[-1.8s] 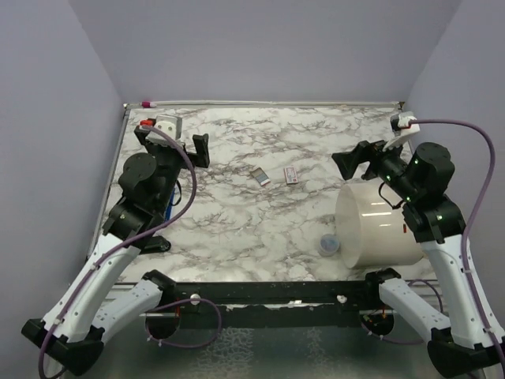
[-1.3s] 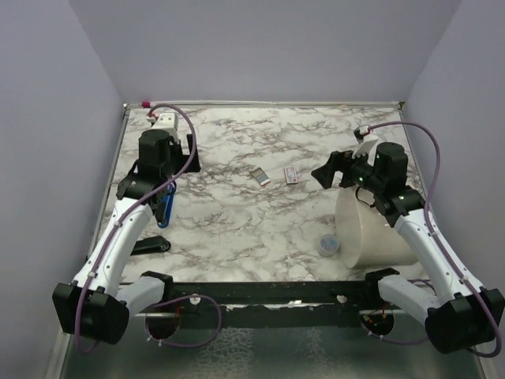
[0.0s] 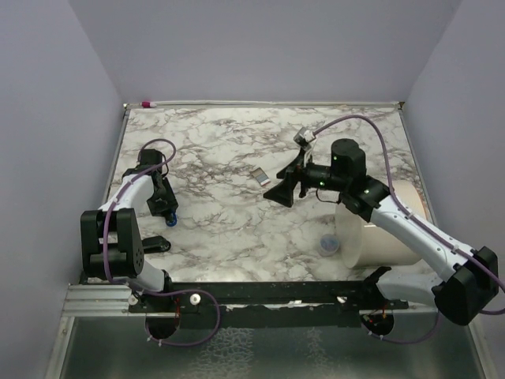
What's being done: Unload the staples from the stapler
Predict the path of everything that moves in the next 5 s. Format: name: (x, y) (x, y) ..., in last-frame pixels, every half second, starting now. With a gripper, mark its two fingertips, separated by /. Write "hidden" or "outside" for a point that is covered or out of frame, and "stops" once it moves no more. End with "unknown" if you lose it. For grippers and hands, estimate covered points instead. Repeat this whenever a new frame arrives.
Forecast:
blue stapler: (168, 205) (184, 195) (200, 184) (213, 175) (214, 173) (217, 174) (227, 174) (232, 176) (235, 178) (235, 178) (232, 171)
robot's left gripper: (165, 214)/(174, 211) (174, 211)/(181, 208) (202, 188)/(208, 186) (212, 191)/(217, 189) (213, 189)/(219, 188) (216, 193)/(221, 193) (217, 198)/(223, 199) (218, 202)/(224, 203) (219, 204)/(224, 206) (220, 200)/(225, 202) (211, 185)/(217, 184)
robot's right gripper: (264, 194)/(276, 176) (233, 218)/(245, 199) (216, 210)/(228, 203) (220, 204)/(226, 201) (217, 200)/(224, 195) (228, 194)/(229, 193) (247, 189)/(248, 187) (262, 180)/(263, 178) (270, 174)/(271, 172) (263, 184)/(263, 181) (220, 195)/(222, 193)

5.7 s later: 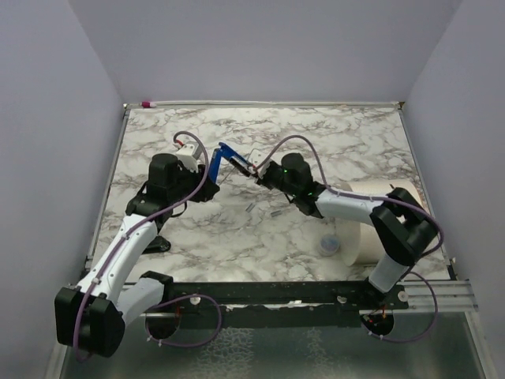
blue stapler: (226, 162) (238, 161) (242, 163) (248, 171) (243, 189) (216, 171) (208, 176) (204, 187) (203, 186) (192, 186) (184, 188)
robot's left gripper: (209, 185)/(216, 186) (214, 191)/(220, 194) (219, 194)/(225, 196) (232, 212)/(238, 210) (236, 211)/(239, 204) (216, 178)/(215, 170) (201, 179)/(202, 171) (201, 189)/(202, 182) (191, 186)/(191, 178) (167, 184)/(166, 176) (150, 188)/(148, 180)
robot's right gripper: (253, 169)/(254, 167) (269, 138)/(269, 136) (268, 133)/(268, 131) (268, 149)/(268, 146) (263, 164)/(258, 140) (261, 142)/(269, 111) (224, 176)/(235, 168) (210, 189)/(214, 188) (211, 189)/(212, 188) (213, 187)/(214, 187) (216, 193)/(217, 193)

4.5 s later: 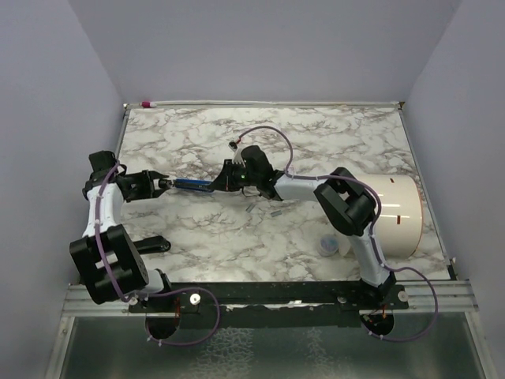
blue stapler: (192, 186) (184, 188) (181, 186) (184, 182) (184, 178) (185, 174) (182, 169) stops
robot's left gripper: (167, 184)/(166, 176) (150, 188)/(148, 180) (141, 183)/(140, 175) (147, 174)/(147, 166) (140, 176)/(144, 152) (156, 139)/(173, 118) (172, 153)/(194, 139) (169, 169)/(193, 157) (163, 172)/(189, 160) (159, 171)/(186, 159) (154, 171)/(182, 160)
robot's right gripper: (213, 187)/(214, 187) (216, 193)/(217, 193) (218, 193)/(219, 193) (223, 196)/(223, 196) (225, 196)/(226, 196) (222, 191)/(223, 191) (211, 185)/(213, 186) (210, 181)/(215, 184) (215, 187)/(223, 187) (182, 241)/(184, 215) (158, 254)/(151, 226)

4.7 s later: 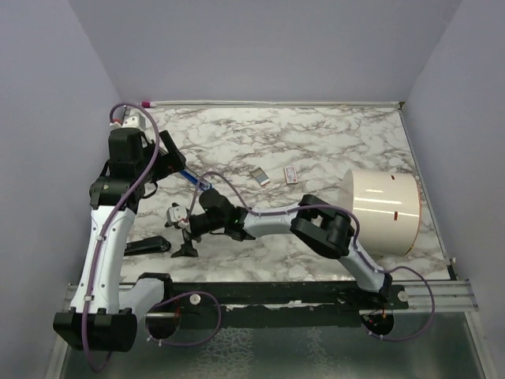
black stapler: (147, 246) (161, 244) (176, 243) (208, 239) (221, 242) (233, 246) (241, 248) (240, 247) (242, 237) (245, 222) (247, 210)
robot's left gripper: (156, 169)/(184, 158) (155, 172)/(183, 161) (154, 173)/(183, 162) (170, 179)/(196, 170) (211, 195)/(235, 198) (244, 217)/(253, 240) (256, 236)/(257, 255) (256, 243)/(256, 251) (253, 226)/(255, 235) (248, 208)/(252, 216) (248, 204)/(252, 212)
robot's right gripper: (172, 255)/(166, 226) (153, 253)/(147, 226) (152, 251)/(151, 244) (210, 245)/(211, 237) (250, 257)/(255, 232) (273, 246)/(282, 212) (278, 251)/(286, 217) (278, 253)/(286, 219) (266, 246)/(275, 216) (258, 217)/(269, 208) (264, 198)/(273, 195)

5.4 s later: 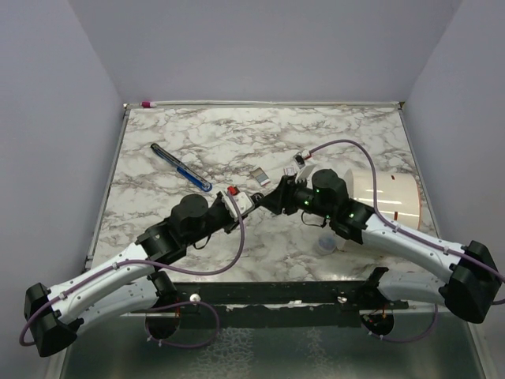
black stapler: (248, 206) (251, 205) (254, 204) (257, 202) (261, 198) (262, 199) (262, 200) (257, 203) (254, 180) (260, 176) (261, 166)
robot's left gripper: (247, 200)/(252, 208) (252, 197)/(257, 204) (252, 194)/(258, 200) (233, 186)/(240, 188) (227, 194)/(234, 193) (227, 206)/(233, 203) (227, 214)/(232, 209) (225, 222)/(227, 217) (223, 214)/(223, 213) (226, 213)/(236, 207) (231, 201)/(251, 200)
robot's right gripper: (259, 200)/(266, 199) (254, 198)/(259, 198) (255, 196)/(256, 196) (274, 184)/(275, 186) (283, 176)/(285, 177) (284, 176)/(286, 177) (284, 178)/(286, 179) (283, 177)/(285, 178) (282, 159)/(283, 161) (282, 151)/(284, 151) (272, 143)/(273, 142)

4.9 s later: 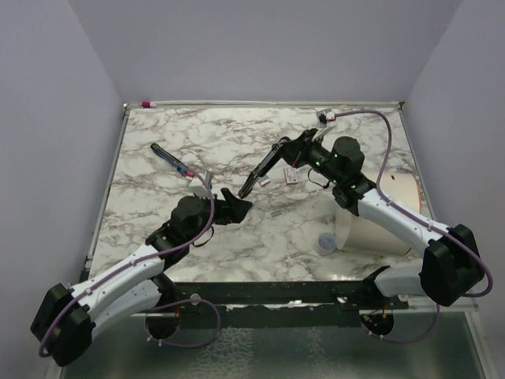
black stapler: (263, 167) (252, 156) (243, 164) (239, 165) (240, 160) (242, 158) (239, 165) (230, 183) (222, 196) (210, 205) (199, 212)
robot's left gripper: (232, 203)/(251, 202) (237, 193)/(253, 191) (225, 186)/(237, 179) (227, 184)/(237, 179) (222, 181)/(234, 176) (219, 180)/(233, 176) (215, 184)/(229, 180) (208, 190)/(224, 186) (196, 180)/(217, 178) (183, 169)/(208, 169) (169, 165)/(197, 165)
robot's right gripper: (274, 144)/(276, 144) (260, 132)/(262, 130) (249, 140)/(250, 138) (244, 142)/(244, 139) (243, 147)/(243, 144) (244, 141)/(245, 139) (249, 136)/(250, 135) (239, 155)/(240, 156) (231, 165)/(232, 165) (221, 171)/(222, 171) (199, 187)/(200, 188)

